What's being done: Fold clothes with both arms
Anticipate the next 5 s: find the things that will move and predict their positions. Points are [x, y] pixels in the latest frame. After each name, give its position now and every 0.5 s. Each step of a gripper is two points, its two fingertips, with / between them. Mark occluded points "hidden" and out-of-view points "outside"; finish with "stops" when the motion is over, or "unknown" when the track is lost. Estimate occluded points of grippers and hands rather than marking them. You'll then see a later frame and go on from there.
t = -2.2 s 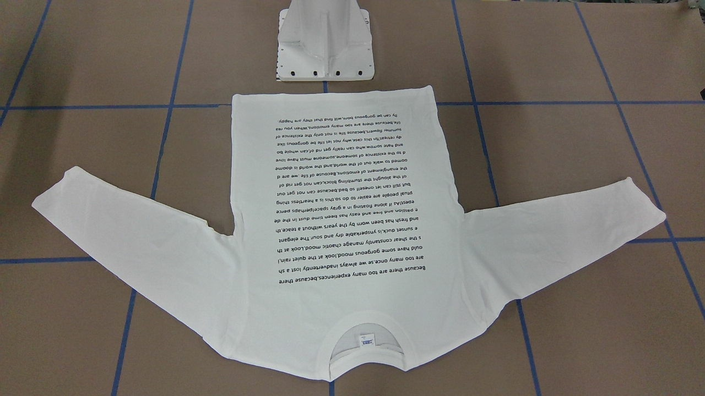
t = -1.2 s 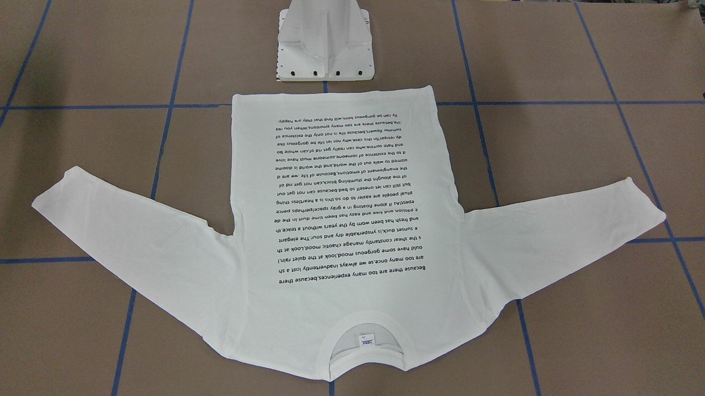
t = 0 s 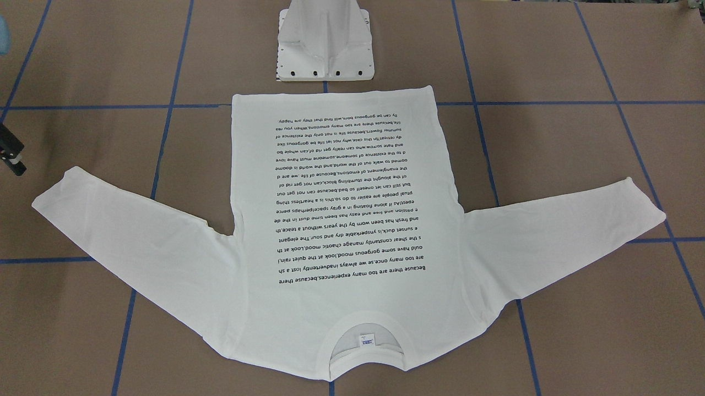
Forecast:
white long-sleeved shirt with black text: [346, 238] [346, 238] [346, 238] [346, 238] [346, 238] [346, 238] [355, 238] [364, 239] [373, 240] [381, 237] [381, 236]
robot's right gripper: [20, 174]/outside [80, 175]/[44, 174] [90, 175]/[61, 174] [85, 178]/[61, 176] [75, 179]/[73, 179] [71, 180]/[70, 180] [97, 210]/[97, 210] [168, 209]/[167, 209] [281, 224]/[280, 224] [387, 231]/[387, 231] [412, 219]/[411, 219]

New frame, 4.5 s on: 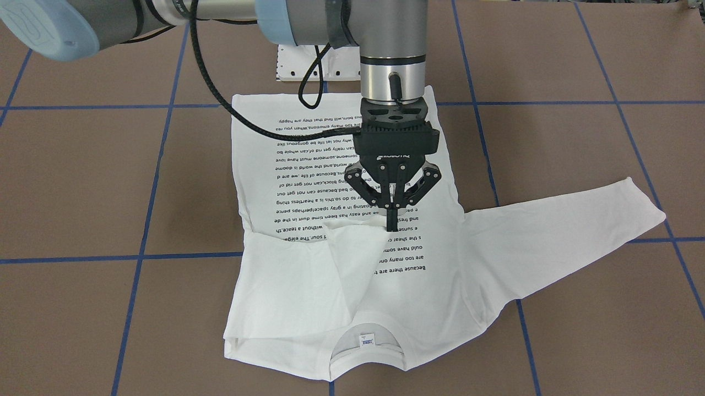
robot's right gripper: [389, 231]/[389, 231] [413, 219]/[411, 219] [437, 213]/[397, 214] [400, 239]/[351, 236] [370, 266]/[327, 263] [371, 267]/[336, 265] [368, 267]/[346, 265] [356, 267]/[354, 267] [383, 259]/[382, 259] [442, 247]/[420, 245] [468, 241]/[419, 235]

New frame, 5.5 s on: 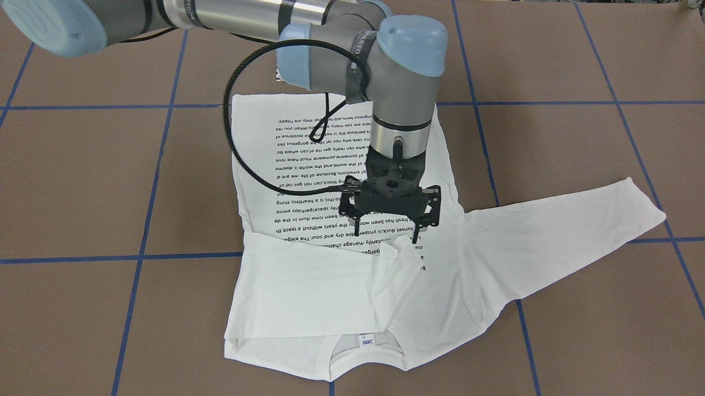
white long-sleeved shirt with black text: [381, 236] [381, 236] [381, 236] [381, 236] [381, 236] [380, 237] [378, 237] [376, 237] [369, 237] [358, 237] [349, 236]
robot's left gripper: outside outside/[687, 159] [696, 187]/[655, 172] [667, 192]/[629, 176] [650, 192]/[615, 177] [634, 191]/[621, 185] [625, 188]/[625, 187] [610, 200]/[610, 200] [561, 235]/[560, 234] [435, 251]/[434, 251] [319, 224]/[318, 224]
robot's right gripper: [412, 240]/[360, 234] [250, 236]/[190, 241] [43, 209]/outside outside outside stops

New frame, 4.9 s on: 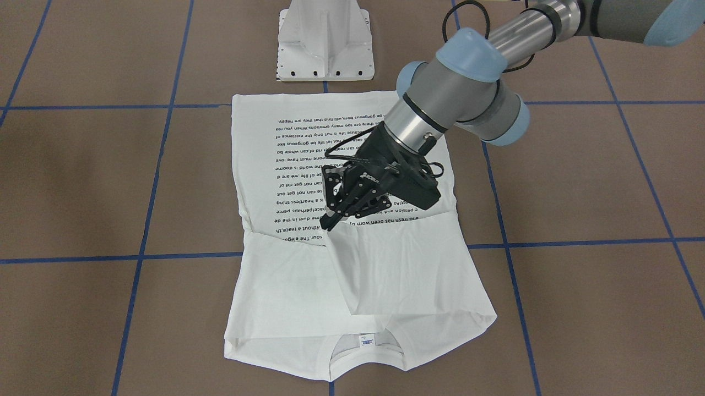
robot's left gripper: [330, 229]/[329, 229] [286, 196]/[285, 196] [284, 189]/[275, 185] [320, 199]/[283, 186] [352, 216]/[314, 205] [401, 189]/[363, 176] [441, 146]/[402, 133] [464, 119]/[428, 110] [452, 102]/[419, 98] [449, 99]/[419, 97] [438, 93]/[421, 93]
robot's right gripper: outside outside outside outside [12, 180]/outside [91, 159]/[33, 166] [175, 116]/[126, 119] [227, 90]/[185, 91] [243, 79]/[204, 80] stops

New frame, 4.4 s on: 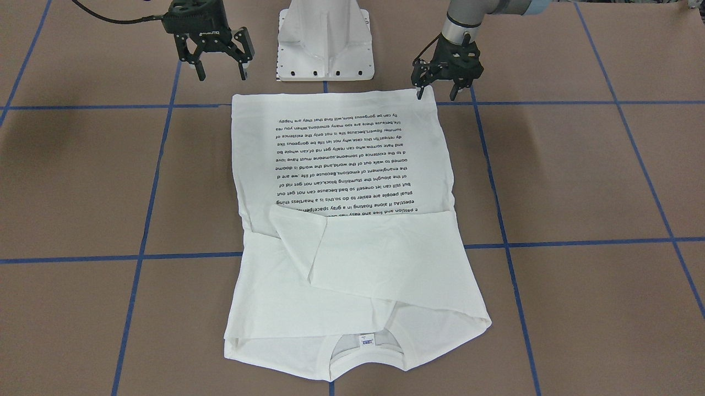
robot's left gripper: [451, 100]/[419, 98] [440, 94]/[421, 94] [437, 92]/[421, 92] [437, 91]/[421, 91] [436, 92]/[421, 91] [432, 92]/[424, 91] [425, 89]/[424, 89] [417, 79]/[417, 79] stops
robot's right gripper: [244, 80]/[206, 81] [244, 80]/[206, 81] [244, 82]/[206, 83] [245, 83]/[206, 83] [245, 83]/[207, 83] [245, 83]/[207, 83] [246, 86]/[208, 86] [244, 98]/[212, 99] [241, 101]/[220, 102] [243, 102]/[223, 103] [244, 102]/[226, 102]

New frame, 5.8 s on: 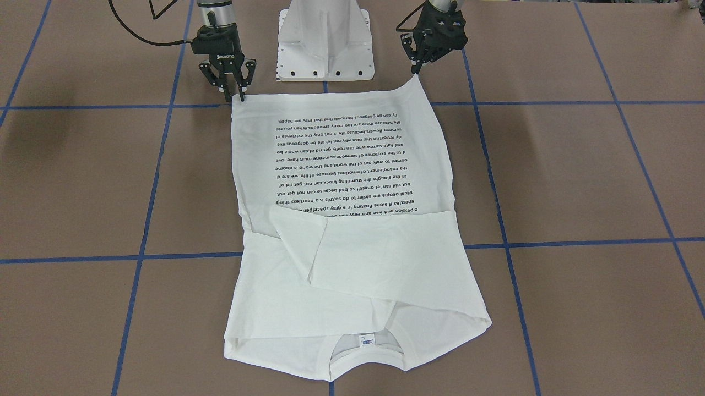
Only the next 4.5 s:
white long-sleeved shirt with black text: [348, 235] [348, 235] [345, 217] [342, 197] [339, 176] [341, 185] [346, 205] [353, 226] [357, 241] [356, 241]
robot's left gripper: [414, 73]/[414, 73] [414, 72]/[414, 72] [413, 69]/[412, 69] [418, 28]/[418, 28] [423, 5]/[423, 5] [455, 67]/[455, 67] [487, 146]/[486, 146] [501, 232]/[500, 233] [487, 258]/[487, 258] [469, 251]/[468, 251]
robot's right gripper: [243, 101]/[230, 102] [242, 101]/[233, 102] [238, 100]/[237, 100] [219, 60]/[218, 60] [206, 41]/[205, 41] [208, 92]/[206, 92] [215, 174]/[213, 174] [231, 248]/[230, 248] [233, 278]/[232, 277] [240, 275]/[238, 275]

